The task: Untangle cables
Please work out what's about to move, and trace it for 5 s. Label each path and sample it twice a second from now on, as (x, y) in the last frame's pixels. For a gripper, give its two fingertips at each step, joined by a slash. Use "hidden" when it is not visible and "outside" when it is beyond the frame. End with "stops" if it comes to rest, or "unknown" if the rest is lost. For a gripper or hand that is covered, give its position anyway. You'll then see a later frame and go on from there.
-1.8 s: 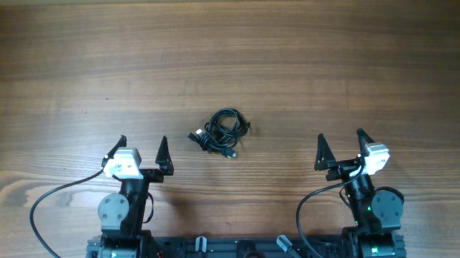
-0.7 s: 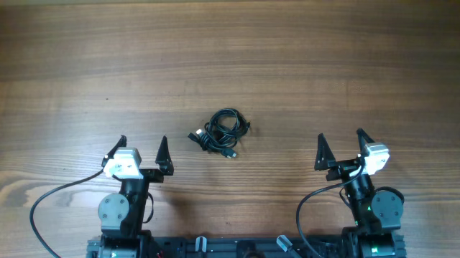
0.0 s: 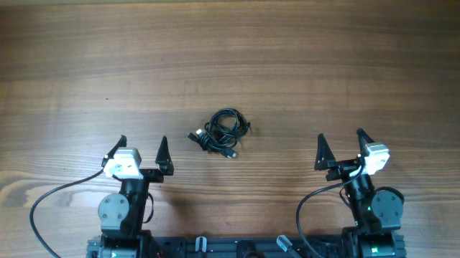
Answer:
robot's left gripper: (126, 137)/(163, 137) (126, 137)/(163, 137) (126, 137)/(163, 137) (126, 137)/(163, 137) (126, 137)/(163, 137) (142, 135)/(178, 142) (155, 116)/(189, 126) (162, 104)/(195, 104) (191, 123)/(203, 118) (208, 132)/(216, 127) (210, 141)/(217, 137)
robot's right gripper: (320, 136)/(356, 130) (320, 136)/(356, 130) (320, 136)/(356, 130) (320, 136)/(356, 130) (320, 136)/(356, 130) (320, 135)/(355, 130) (314, 145)/(345, 138) (312, 120)/(344, 120) (290, 102)/(310, 113) (289, 104)/(309, 116) (289, 104)/(309, 116)

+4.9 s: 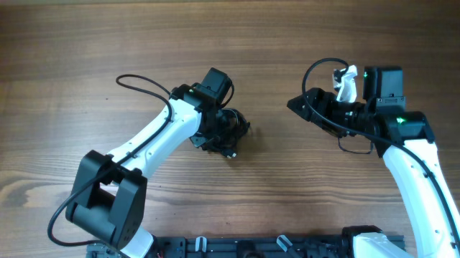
tangled black cable bundle: (222, 133) (225, 129) (228, 122) (230, 107) (237, 98) (244, 103) (246, 116) (254, 133) (254, 132) (251, 110) (264, 136)
robot's left gripper: (211, 138)/(218, 134) (215, 141)/(216, 140) (218, 127)/(219, 126) (222, 115)/(222, 115) (230, 108)/(230, 108) (235, 93)/(235, 92) (217, 107)/(226, 98) (212, 109)/(221, 103) (208, 104)/(219, 99) (200, 94)/(207, 90) (193, 98)/(201, 91)
robot's right gripper: (289, 104)/(309, 116) (289, 104)/(309, 116) (274, 100)/(293, 111) (243, 110)/(256, 119) (255, 118)/(255, 118) (256, 115)/(256, 115) (262, 123)/(262, 123) (259, 121)/(259, 121) (269, 154)/(269, 154) (254, 87)/(254, 87) (259, 90)/(276, 81)

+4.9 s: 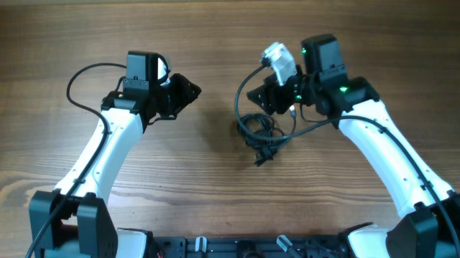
tangled black cable bundle: (264, 135) (264, 136) (264, 136) (264, 137) (264, 139) (264, 141) (260, 139) (248, 111) (248, 112) (249, 116) (241, 125)
robot's left gripper: (192, 97)/(200, 90) (246, 116)/(260, 116) (268, 137)/(280, 143) (262, 137)/(268, 141) (267, 133)/(277, 140) (267, 143)/(275, 149) (266, 149)/(266, 149) (257, 105)/(257, 105) (259, 107)/(259, 107) (256, 101)/(257, 101) (242, 70)/(242, 70)
robot's right gripper: (251, 94)/(267, 81) (297, 86)/(317, 88) (297, 91)/(318, 94) (297, 91)/(318, 95) (297, 93)/(318, 97) (297, 95)/(319, 99) (297, 95)/(318, 100) (275, 97)/(292, 97) (257, 95)/(271, 94) (270, 101)/(270, 101) (262, 96)/(265, 96)

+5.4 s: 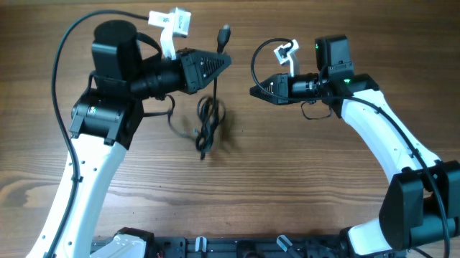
tangled black cable bundle: (206, 119) (206, 133) (202, 136) (203, 140) (204, 141) (204, 141) (203, 125) (209, 113) (223, 107) (231, 108) (233, 112)
robot's left gripper: (228, 59)/(228, 59) (191, 53)/(191, 53) (156, 114)/(156, 114) (186, 129)/(186, 129) (192, 132)/(192, 132) (192, 130)/(192, 129) (181, 126)/(181, 125) (190, 103)/(207, 97) (161, 89)/(177, 84) (211, 123)/(228, 117) (222, 122)/(235, 118)
robot's right gripper: (251, 92)/(254, 92) (232, 116)/(242, 118) (226, 126)/(237, 126) (230, 126)/(240, 126) (218, 137)/(224, 138) (214, 141)/(218, 141) (217, 138)/(217, 138) (223, 111)/(224, 110) (237, 106)/(237, 106) stops

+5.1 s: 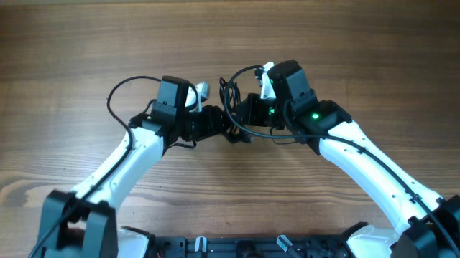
tangled black cable bundle: (233, 113) (239, 113) (246, 113) (249, 113) (246, 120) (241, 130) (244, 132) (248, 125) (250, 114) (252, 103) (254, 92)
robot's left gripper: (222, 127)/(233, 123) (223, 133)/(230, 130) (227, 128)/(232, 127) (223, 131)/(225, 130) (214, 127)/(216, 126) (225, 134)/(226, 133) (226, 134)/(227, 133) (225, 135)/(226, 135) (222, 113)/(223, 112) (231, 76)/(232, 76) (231, 87)/(231, 87)
robot's right gripper: (236, 110)/(236, 110) (235, 86)/(235, 86) (302, 48)/(302, 48) (297, 89)/(320, 104) (236, 118)/(254, 110) (229, 134)/(234, 130) (231, 142)/(231, 142) (248, 113)/(249, 112) (313, 88)/(314, 89) (294, 100)/(316, 109) (296, 55)/(314, 63)

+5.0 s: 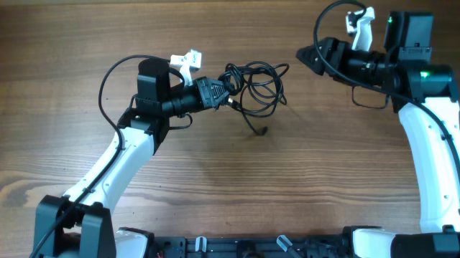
tangled black cable bundle: (254, 92) (250, 106) (247, 120) (244, 132) (242, 132) (245, 133) (252, 134) (262, 133) (235, 115) (231, 110) (232, 109)
robot's left gripper: (231, 87)/(231, 87) (227, 86)/(228, 86) (225, 90)/(226, 90) (196, 138)/(223, 133) (188, 103)/(212, 103) (224, 109)/(241, 113) (242, 116)/(257, 122) (257, 120)/(257, 120) (218, 102)/(218, 102) (211, 105)/(211, 105) (216, 103)/(216, 103)
robot's right gripper: (296, 55)/(314, 63) (276, 81)/(291, 89) (265, 89)/(281, 97) (276, 96)/(296, 102) (277, 97)/(297, 102) (277, 97)/(297, 103) (277, 98)/(297, 103) (270, 98)/(289, 102) (250, 96)/(267, 96) (223, 103)/(242, 101) (216, 103)/(233, 101)

